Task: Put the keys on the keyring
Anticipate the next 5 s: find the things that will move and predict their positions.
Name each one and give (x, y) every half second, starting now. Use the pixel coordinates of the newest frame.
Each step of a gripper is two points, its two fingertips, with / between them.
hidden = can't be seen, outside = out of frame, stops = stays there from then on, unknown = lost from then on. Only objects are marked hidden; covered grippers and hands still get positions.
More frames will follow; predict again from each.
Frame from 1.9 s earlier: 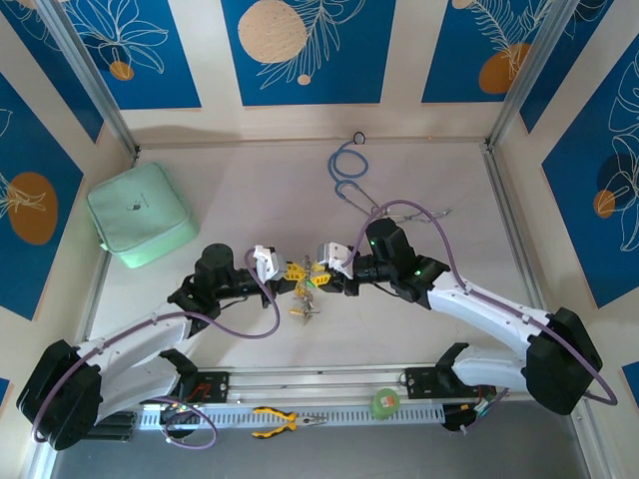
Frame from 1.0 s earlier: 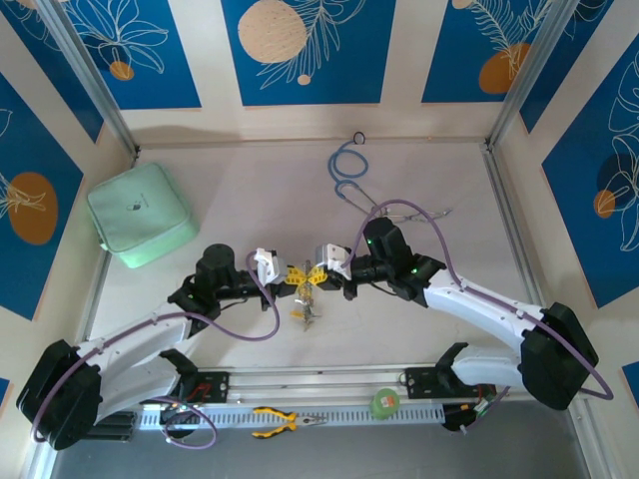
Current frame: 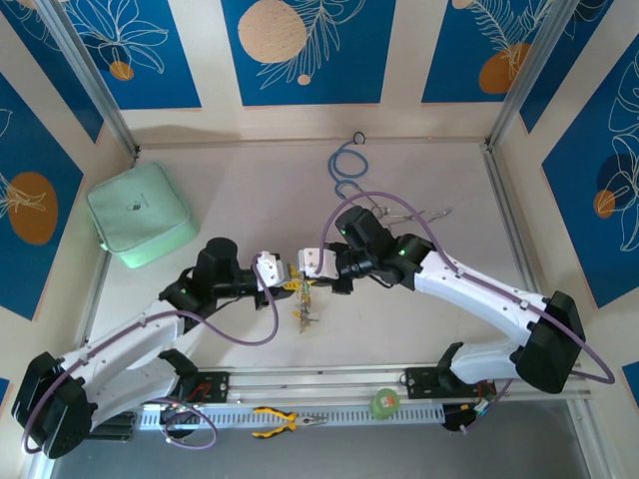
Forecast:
robot's right gripper: (308, 277)/(308, 277) (309, 279)/(308, 268) (311, 280)/(310, 269) (310, 277)/(310, 277) (311, 276)/(311, 276) (310, 278)/(309, 273) (315, 279)/(314, 266) (311, 275)/(311, 273) (311, 278)/(311, 277) (309, 279)/(309, 279) (316, 277)/(316, 265)

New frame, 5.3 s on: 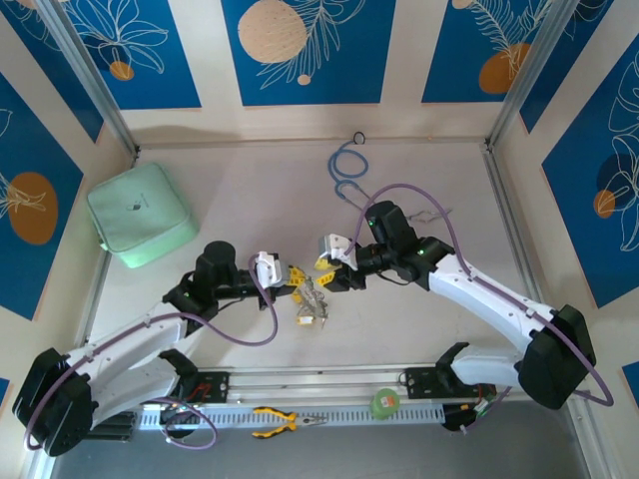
robot's right gripper: (318, 281)/(317, 269) (312, 279)/(311, 272) (313, 277)/(313, 277) (311, 280)/(311, 280) (306, 281)/(306, 281) (317, 280)/(316, 267) (312, 282)/(311, 274) (316, 275)/(316, 275) (313, 281)/(313, 270) (312, 281)/(311, 272) (310, 278)/(310, 278)

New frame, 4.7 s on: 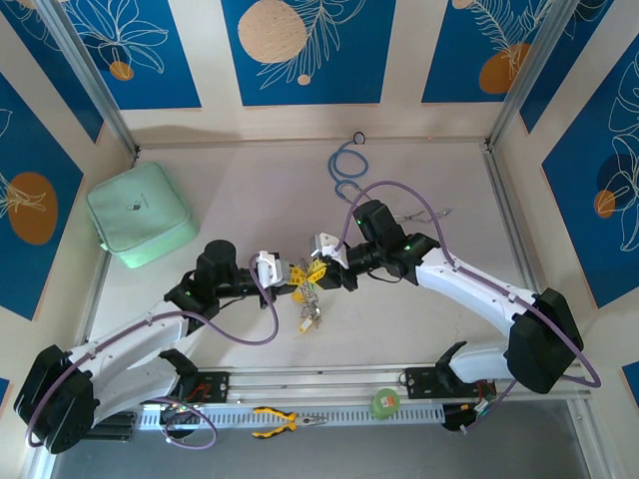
robot's right gripper: (309, 280)/(309, 276) (312, 275)/(312, 274) (313, 280)/(313, 279) (310, 279)/(310, 278) (317, 276)/(317, 265) (317, 276)/(317, 272) (315, 278)/(315, 277) (312, 275)/(312, 275) (312, 280)/(312, 275) (315, 284)/(316, 270) (310, 284)/(310, 275)

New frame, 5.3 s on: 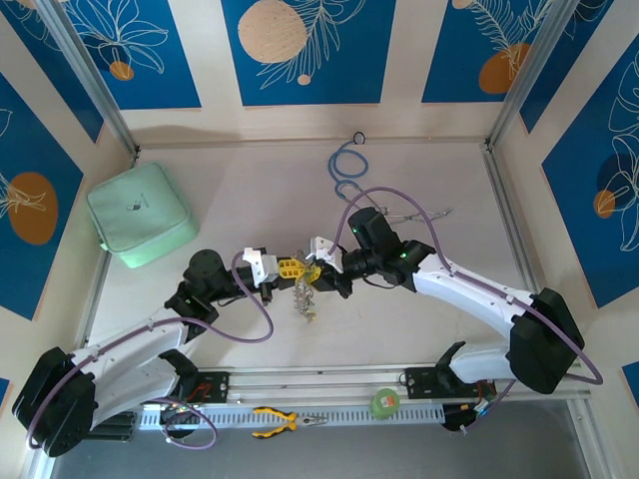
robot's left gripper: (305, 268)/(306, 269) (305, 269)/(306, 270) (304, 271)/(305, 272) (305, 271)/(305, 272) (305, 272)/(305, 273) (304, 274)/(304, 275) (304, 276)/(304, 277) (304, 276)/(304, 277) (303, 277)/(303, 278) (282, 250)/(296, 280) (194, 222)/(232, 231)
robot's right gripper: (306, 282)/(306, 281) (304, 281)/(304, 281) (317, 273)/(317, 273) (316, 275)/(316, 275) (314, 273)/(314, 273) (315, 273)/(315, 272) (314, 275)/(314, 274) (314, 273)/(314, 273) (316, 269)/(316, 269) (314, 269)/(314, 268) (266, 258)/(266, 257)

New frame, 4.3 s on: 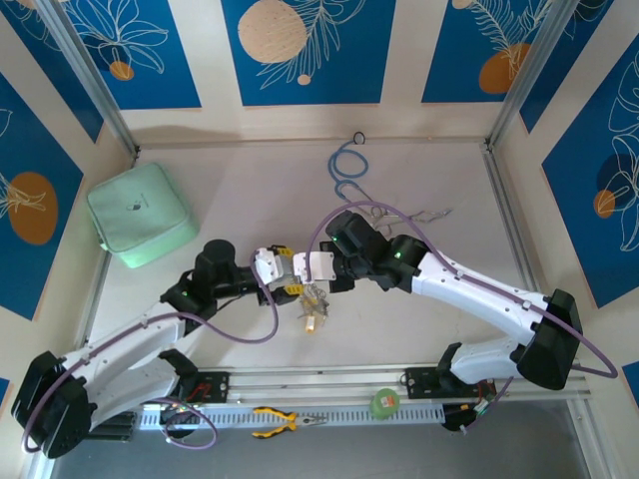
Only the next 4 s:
large metal keyring disc with yellow tags: (310, 287) (301, 280) (292, 273) (302, 271) (335, 277) (348, 282) stops
robot's left gripper: (297, 259)/(304, 285) (215, 224)/(249, 241) (197, 224)/(234, 231) (203, 226)/(238, 232) (199, 226)/(235, 231) (189, 228)/(227, 232) (166, 241)/(205, 238) (178, 243)/(214, 242) (186, 233)/(222, 234)
robot's right gripper: (316, 268)/(316, 268) (287, 263)/(287, 262) (289, 263)/(289, 263) (336, 264)/(337, 263) (384, 285)/(384, 283) (414, 287)/(422, 272) (405, 249)/(425, 243) (405, 232)/(423, 227) (400, 235)/(417, 230)

